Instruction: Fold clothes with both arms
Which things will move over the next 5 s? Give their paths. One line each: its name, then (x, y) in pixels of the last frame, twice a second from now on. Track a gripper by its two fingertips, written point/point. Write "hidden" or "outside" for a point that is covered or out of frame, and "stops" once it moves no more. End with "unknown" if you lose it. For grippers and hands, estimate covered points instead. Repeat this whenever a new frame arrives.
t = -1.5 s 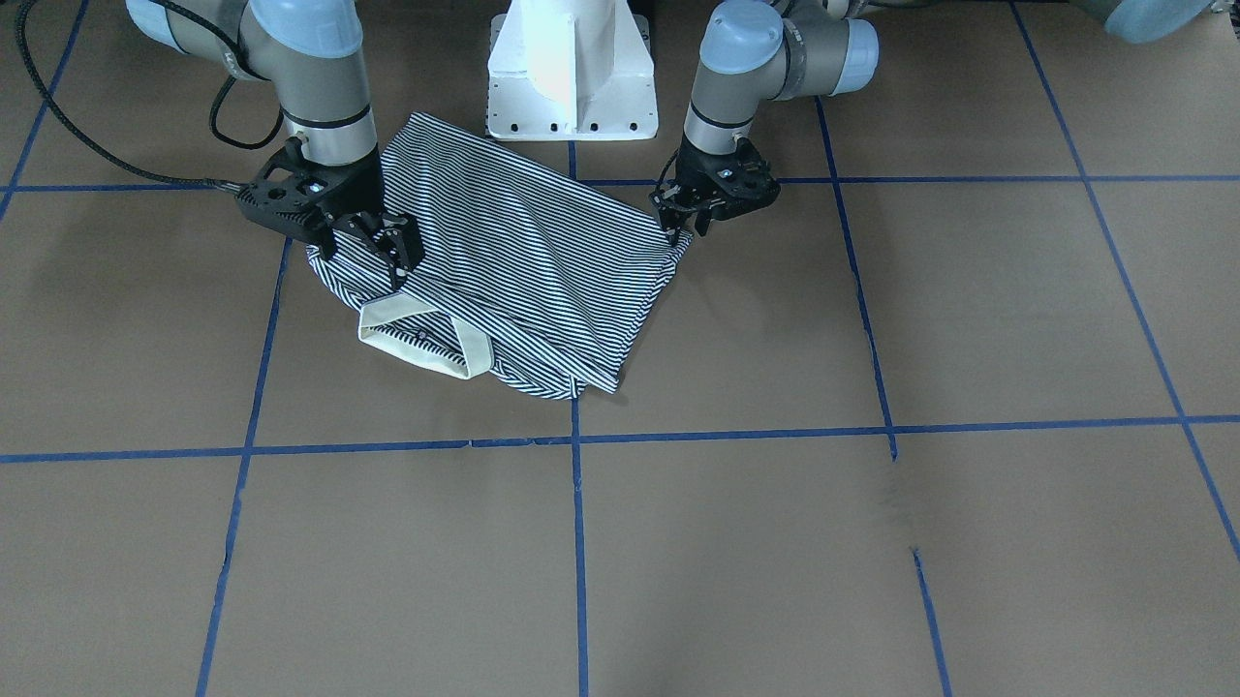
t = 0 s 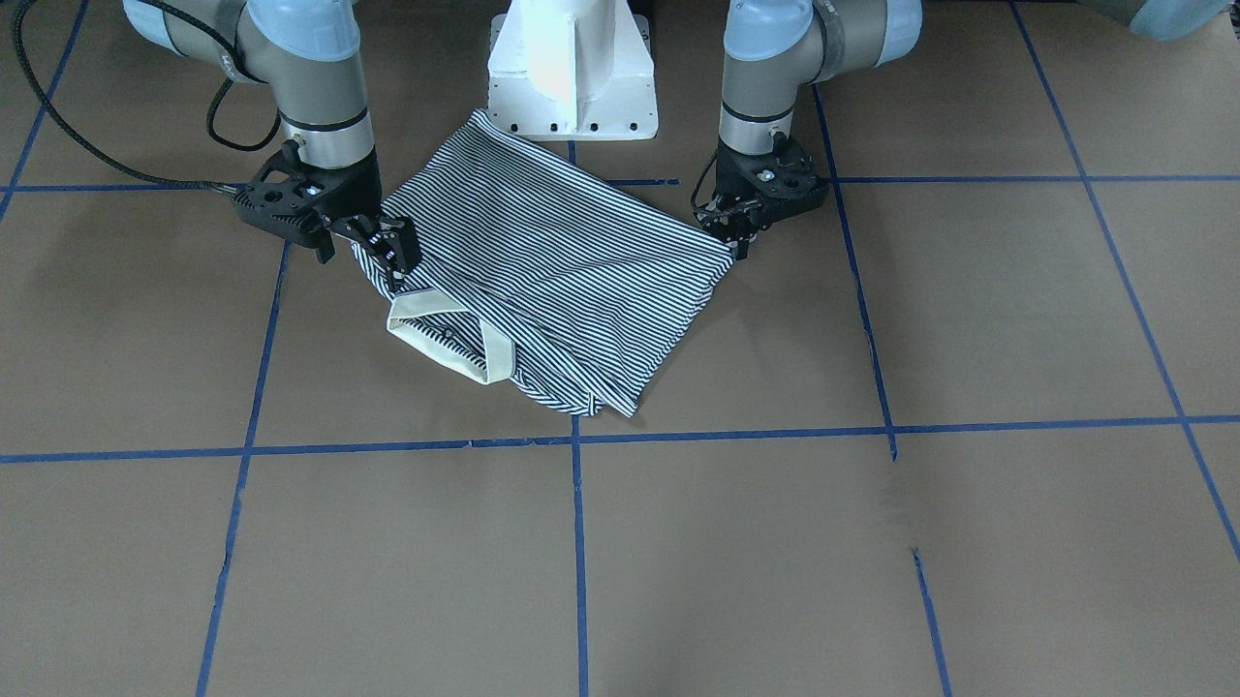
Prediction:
striped shirt with white collar: (544, 267) (575, 298) (606, 330) (636, 363) (665, 397) stops
robot's left gripper: (738, 263)/(737, 263) (763, 331)/(763, 331) (788, 412)/(787, 412) (803, 503)/(802, 503) (813, 560)/(812, 560) (871, 546)/(845, 550) (869, 508)/(840, 510) (867, 498)/(839, 500) stops
robot's right gripper: (396, 289)/(331, 262) (410, 284)/(345, 261) (419, 278)/(354, 256) (422, 276)/(358, 255) (445, 278)/(381, 261) (492, 289)/(427, 275) (554, 282)/(489, 273) (591, 271)/(526, 267) (597, 258)/(534, 257) (596, 253)/(535, 253) (567, 260)/(506, 262)

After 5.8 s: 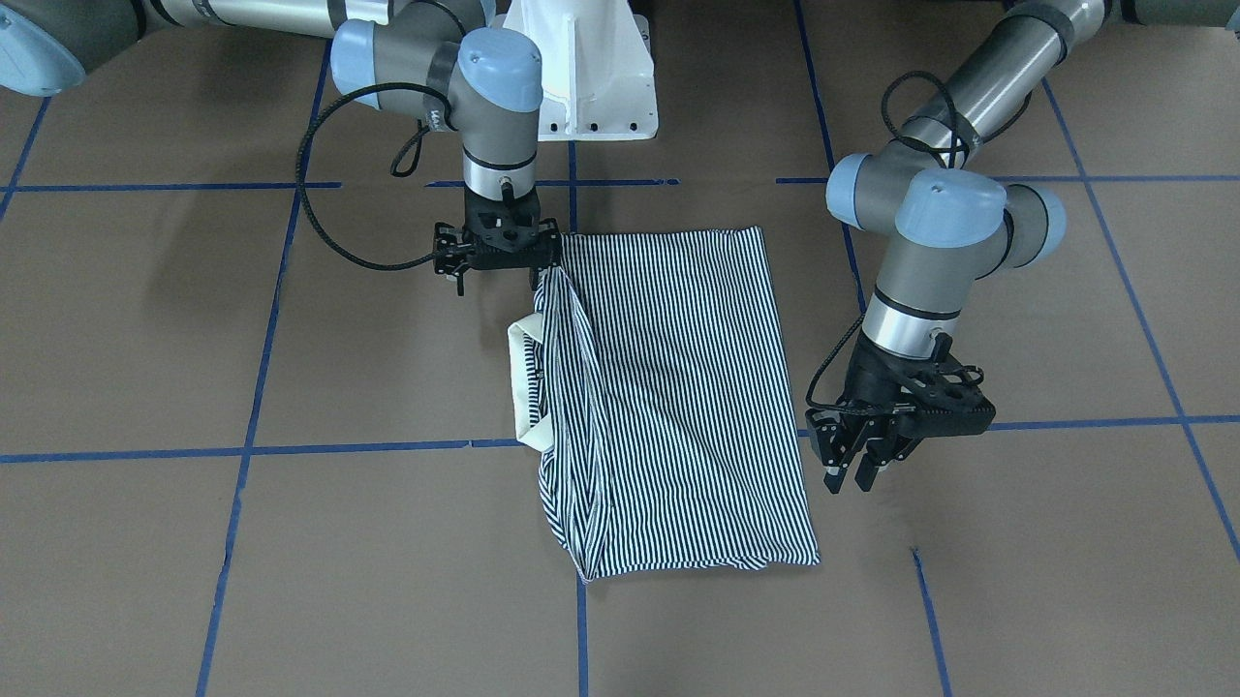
robot's left gripper: (860, 492)/(831, 494) (869, 475)/(841, 477) (871, 473)/(843, 474) (871, 473)/(842, 474) (869, 472)/(840, 473) (864, 466)/(835, 467) (861, 456)/(832, 457) (860, 453)/(829, 454) (854, 448)/(824, 448) (847, 441)/(817, 441) (847, 441)/(817, 441)
robot's right gripper: (531, 287)/(464, 292) (605, 319)/(539, 323) (599, 327)/(536, 330) (558, 340)/(495, 345) (492, 373)/(422, 381) (522, 402)/(448, 410) (596, 444)/(523, 452) (579, 462)/(509, 469) (506, 508)/(429, 518) (529, 420)/(454, 420) (553, 313)/(499, 299)

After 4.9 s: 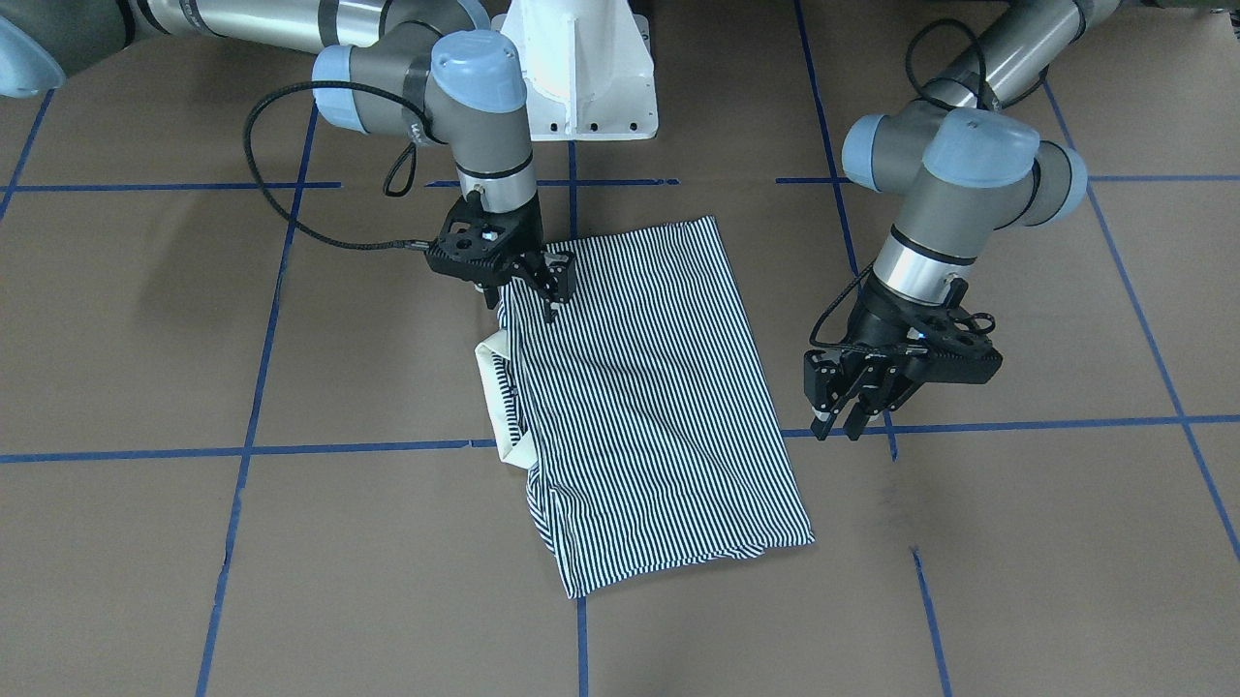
striped shirt with white collar: (647, 405) (647, 405) (647, 405) (647, 405) (646, 404) (644, 402) (631, 382) (618, 362) (611, 353) stops
robot's left gripper: (847, 441)/(817, 441) (847, 441)/(817, 441) (846, 441)/(815, 441) (845, 441)/(815, 441) (845, 441)/(814, 440) (844, 438)/(814, 438) (817, 403)/(789, 404) (739, 271)/(715, 273) (704, 202)/(686, 206) (707, 187)/(689, 194) (710, 175)/(690, 183)
robot's right gripper: (553, 320)/(495, 307) (551, 284)/(509, 267) (549, 276)/(508, 259) (541, 276)/(503, 260) (531, 274)/(513, 267) (530, 266)/(526, 265) (526, 260)/(522, 258) (514, 220)/(510, 219) (516, 204)/(513, 203) stops

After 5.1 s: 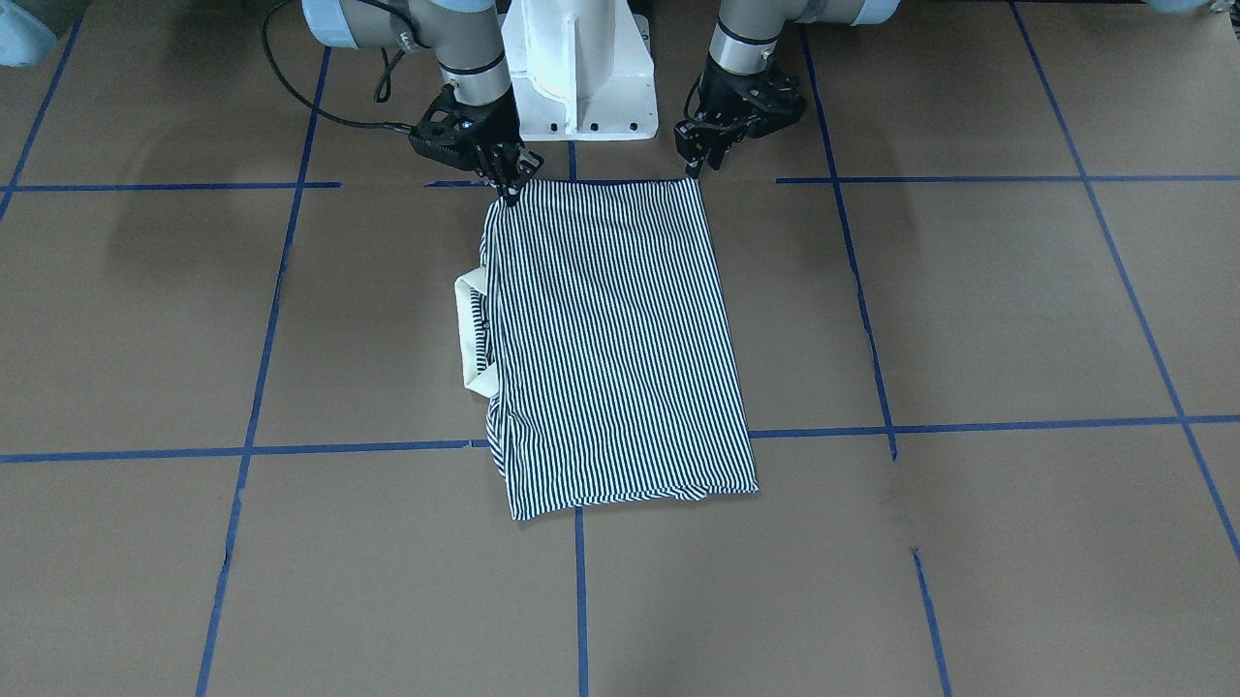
striped shirt with white collar: (608, 350) (608, 350) (608, 350) (605, 343) (603, 336) (598, 328) (592, 327) (597, 361) (603, 393) (605, 404) (606, 410)
robot's left gripper: (711, 175)/(691, 183) (705, 180)/(685, 189) (703, 184)/(684, 192) (698, 187)/(684, 193) (684, 185)/(684, 186) (671, 158)/(670, 158) (672, 194)/(671, 194) (704, 287)/(703, 288) (717, 387)/(716, 387) (749, 456)/(730, 460) (748, 433)/(725, 436)
robot's right gripper: (513, 204)/(510, 202) (514, 202)/(511, 201) (514, 202)/(511, 201) (514, 202)/(511, 201) (514, 201)/(510, 200) (502, 168)/(498, 167) (498, 207)/(495, 206) (511, 332)/(507, 330) (542, 434)/(538, 432) (547, 484)/(531, 474) (548, 519)/(489, 488)

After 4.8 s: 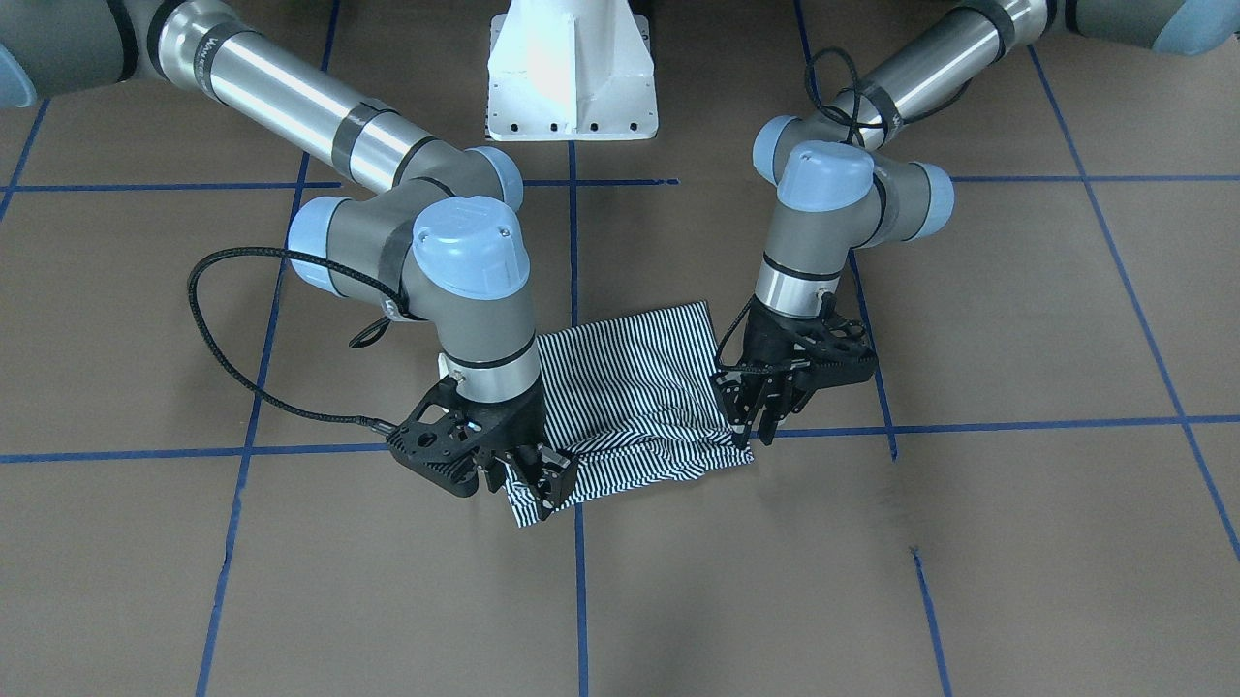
robot's left gripper: (760, 447)/(736, 451) (685, 420)/(684, 420) (660, 441)/(659, 441) (725, 512)/(725, 512) (790, 539)/(790, 539) (819, 537)/(819, 537) (825, 531)/(824, 531) (829, 529)/(828, 529) (847, 521)/(847, 521) (983, 512)/(982, 512) (1218, 477)/(1218, 477)
robot's right gripper: (548, 513)/(502, 489) (547, 509)/(480, 474) (522, 488)/(458, 456) (513, 474)/(450, 443) (562, 431)/(513, 409) (582, 415)/(580, 415) (592, 443)/(592, 443) (597, 510)/(597, 510) (555, 590)/(555, 590) (298, 607)/(298, 607) outside

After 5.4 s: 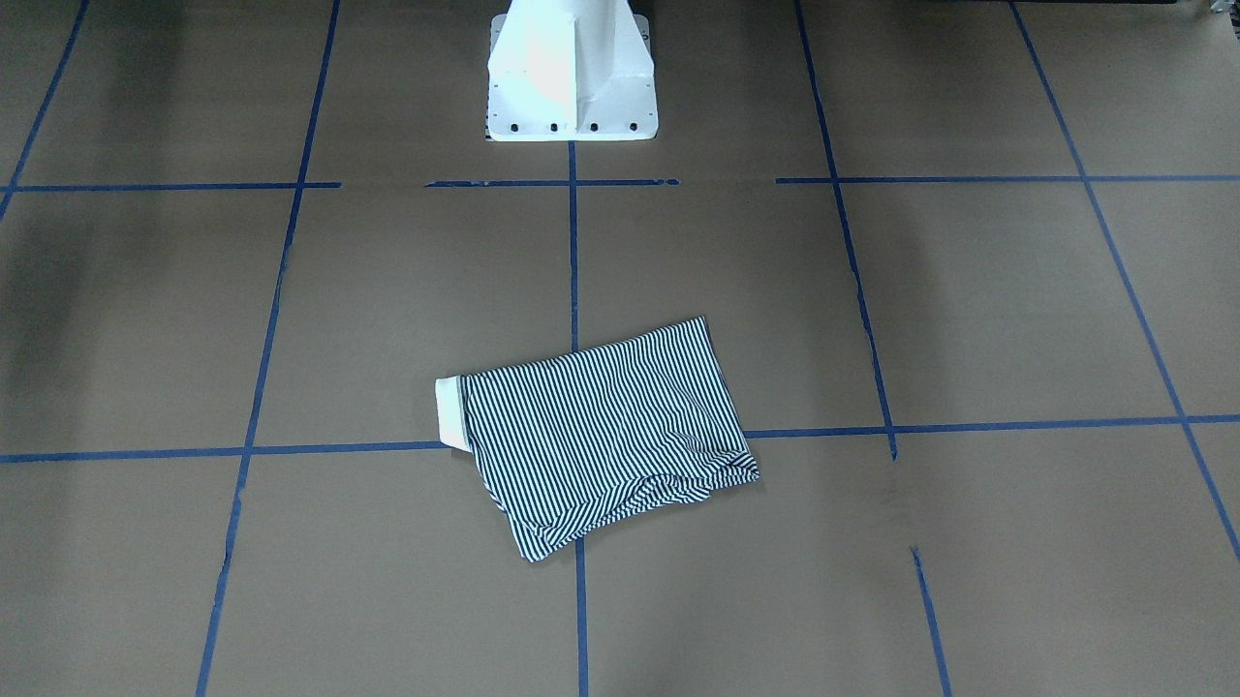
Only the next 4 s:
robot's left gripper: outside outside outside outside outside outside outside/(1227, 257) outside/(1238, 262) outside

